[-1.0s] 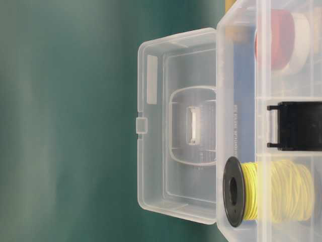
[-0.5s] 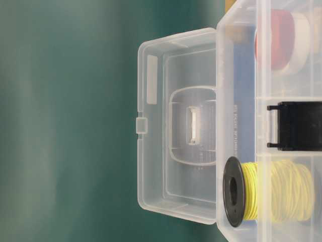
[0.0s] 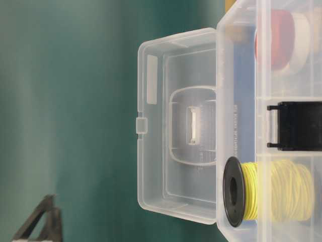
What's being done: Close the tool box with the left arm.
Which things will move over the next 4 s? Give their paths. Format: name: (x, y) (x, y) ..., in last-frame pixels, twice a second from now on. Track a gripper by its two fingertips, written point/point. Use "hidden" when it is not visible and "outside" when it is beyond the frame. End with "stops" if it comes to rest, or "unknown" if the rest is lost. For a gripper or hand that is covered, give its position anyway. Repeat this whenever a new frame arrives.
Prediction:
clear plastic toolbox lid: (177, 126) (177, 126) (177, 126) (175, 126) (166, 126) (159, 126) (172, 125) (197, 123) (217, 122)
black robot gripper: (55, 195)/(60, 209) (113, 148)/(111, 150) (155, 144)/(154, 146) (159, 146)/(158, 147) (134, 146)/(132, 147) (118, 156)/(117, 158) outside outside outside

